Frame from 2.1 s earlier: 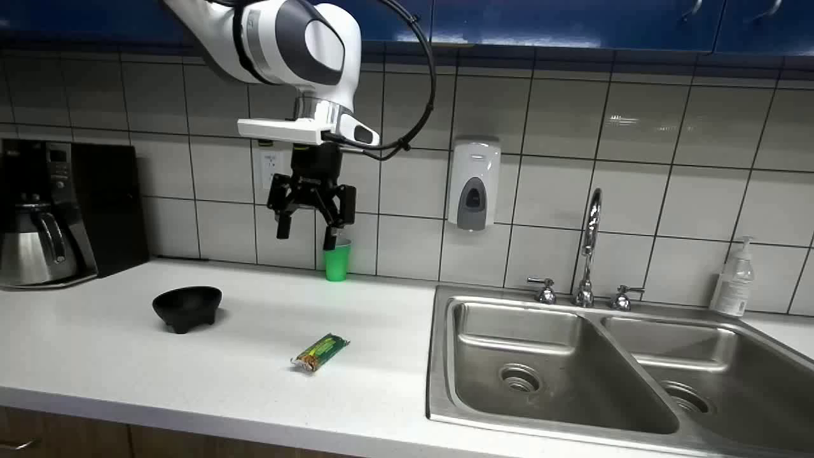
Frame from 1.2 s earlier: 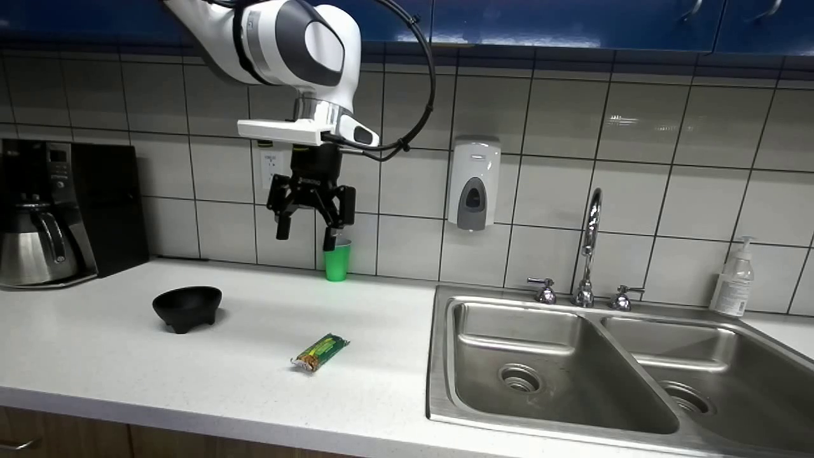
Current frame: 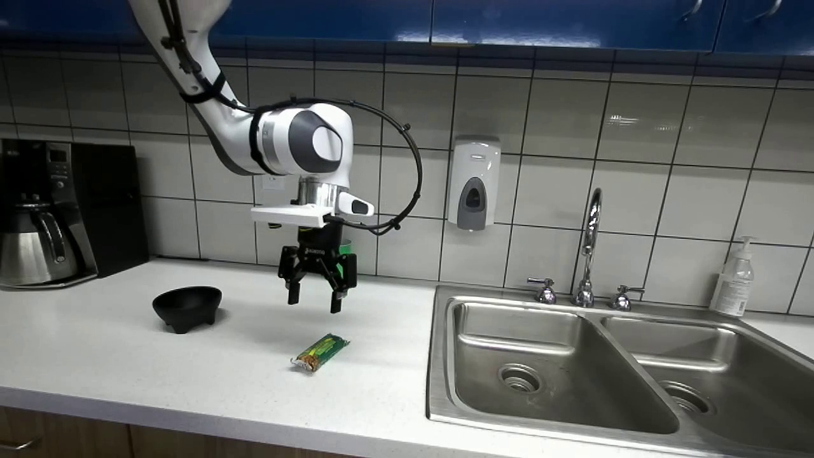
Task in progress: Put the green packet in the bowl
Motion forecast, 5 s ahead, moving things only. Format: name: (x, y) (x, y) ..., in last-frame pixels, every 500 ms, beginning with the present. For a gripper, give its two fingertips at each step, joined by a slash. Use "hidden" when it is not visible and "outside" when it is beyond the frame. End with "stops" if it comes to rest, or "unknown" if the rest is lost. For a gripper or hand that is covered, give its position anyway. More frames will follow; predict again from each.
green snack packet: (320, 352) (320, 352) (320, 352) (320, 352) (320, 352) (320, 352) (320, 352) (320, 352) (319, 352) (324, 342) (323, 326)
gripper: (334, 313)/(294, 305) (345, 321)/(304, 316) (350, 328)/(309, 325) (347, 335)/(305, 332) (346, 348)/(303, 346) (345, 354)/(303, 352) (345, 355)/(303, 352) (345, 356)/(303, 353) (331, 357)/(311, 356) (337, 348)/(318, 347) (339, 329)/(320, 328)

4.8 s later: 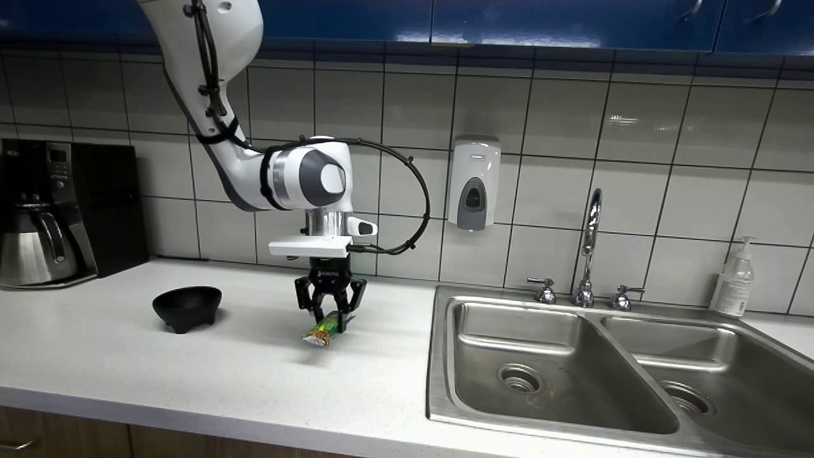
green snack packet: (328, 328) (316, 323) (304, 312) (291, 301) (291, 294) (285, 291) (269, 291) (248, 292) (231, 292) (213, 293) (201, 294)
gripper: (341, 333)/(322, 332) (331, 328)/(311, 327) (307, 317)/(287, 318) (303, 305)/(283, 307) (307, 295)/(286, 298) (298, 294)/(278, 297) (280, 295)/(259, 299) (261, 293)/(240, 298) (245, 293)/(224, 298) (227, 295)/(205, 300) (210, 295)/(187, 300)

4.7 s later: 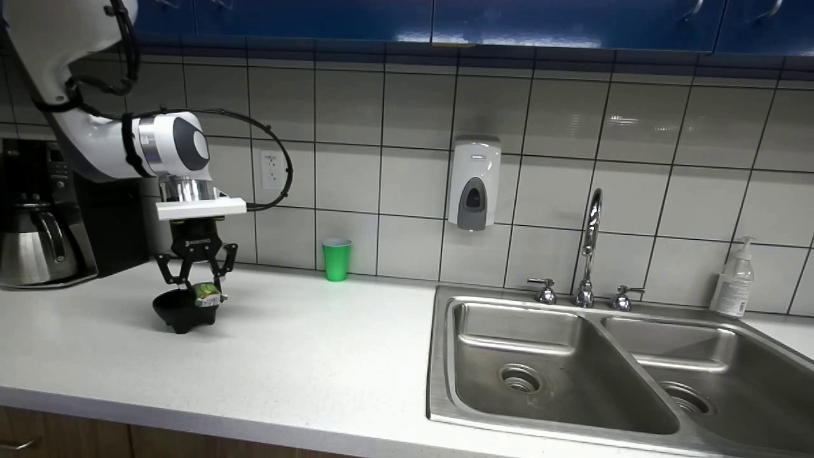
green snack packet: (205, 294) (199, 294) (192, 294) (188, 295) stops
gripper: (218, 295)/(196, 300) (206, 295)/(184, 300) (199, 294)/(176, 298) (202, 297)/(179, 300) (207, 295)/(177, 299) (219, 285)/(171, 291) (247, 276)/(201, 280) (271, 278)/(225, 280) (272, 288)/(223, 290) (269, 291)/(217, 291) (257, 298)/(202, 297)

